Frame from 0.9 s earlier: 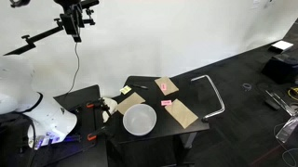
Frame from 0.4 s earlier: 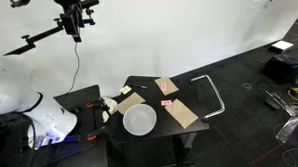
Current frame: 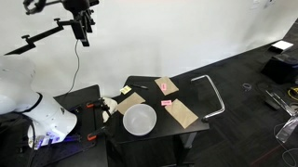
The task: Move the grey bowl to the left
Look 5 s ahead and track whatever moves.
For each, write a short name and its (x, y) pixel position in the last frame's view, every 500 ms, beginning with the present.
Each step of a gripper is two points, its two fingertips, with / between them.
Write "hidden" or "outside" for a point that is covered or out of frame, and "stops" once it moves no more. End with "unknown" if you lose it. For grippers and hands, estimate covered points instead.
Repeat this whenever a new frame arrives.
gripper: (88, 45)/(90, 33) (111, 65)/(113, 53) (126, 81)/(126, 70) (135, 92)/(136, 80) (133, 104)/(135, 93) (133, 104)/(135, 93) (137, 103)/(140, 92) (140, 106)/(143, 95) (141, 109)/(143, 99) (143, 109)/(143, 104) (142, 109)/(143, 109)

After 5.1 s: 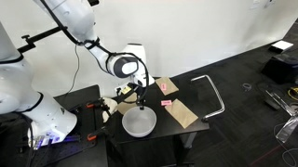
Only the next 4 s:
grey bowl: (139, 122) (142, 117) (147, 106) (150, 93) (152, 89) (154, 89) stops
gripper: (142, 109)/(142, 109) (145, 105)/(145, 105) (148, 96)/(148, 95) (149, 83)/(149, 83) (150, 79)/(150, 79) (152, 80)/(151, 79) (153, 80)/(152, 78) (154, 77)/(150, 71) (146, 70)/(142, 63)

